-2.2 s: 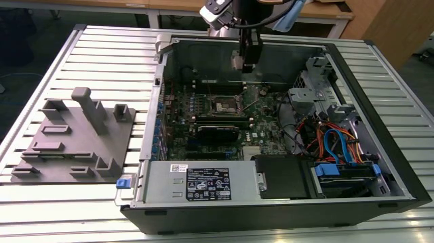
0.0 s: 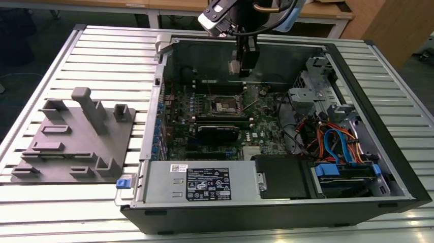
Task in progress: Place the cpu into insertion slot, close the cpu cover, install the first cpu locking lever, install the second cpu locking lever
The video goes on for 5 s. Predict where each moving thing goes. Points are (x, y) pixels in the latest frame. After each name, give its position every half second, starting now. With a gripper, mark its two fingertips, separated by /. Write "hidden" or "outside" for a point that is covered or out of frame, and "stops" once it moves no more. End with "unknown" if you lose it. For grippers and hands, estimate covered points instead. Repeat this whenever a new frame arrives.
silver square CPU: (239, 67) (239, 67) (239, 69) (238, 71) (237, 72) (237, 72) (237, 72) (236, 74) stops
gripper: (244, 78)/(241, 65) (243, 78)/(241, 65) (243, 80)/(240, 67) (242, 83)/(239, 70) (241, 83)/(239, 70) (241, 83)/(239, 70) (241, 84)/(239, 71) (240, 86)/(238, 73) stops

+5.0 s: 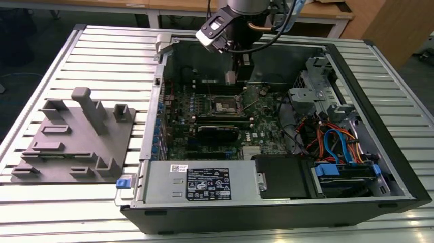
silver square CPU: (235, 77) (234, 78) (233, 81) (231, 84) (231, 86) stops
gripper: (239, 89)/(237, 76) (238, 89)/(236, 76) (237, 92)/(235, 79) (235, 95)/(233, 82) (234, 98)/(232, 85) stops

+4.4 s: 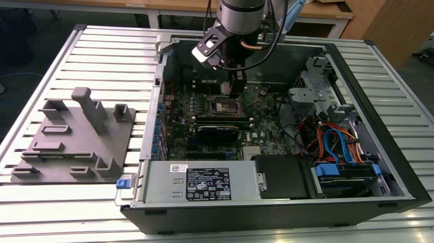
silver square CPU: (230, 88) (230, 89) (230, 91) (230, 93) (229, 95) (229, 97) (229, 98) (229, 99) stops
gripper: (234, 100)/(232, 87) (234, 100)/(232, 87) (234, 102)/(232, 89) (233, 105)/(231, 92) (233, 107)/(231, 94) (232, 109)/(230, 96) (232, 109)/(230, 97) (232, 110)/(230, 97) (232, 111)/(230, 98) stops

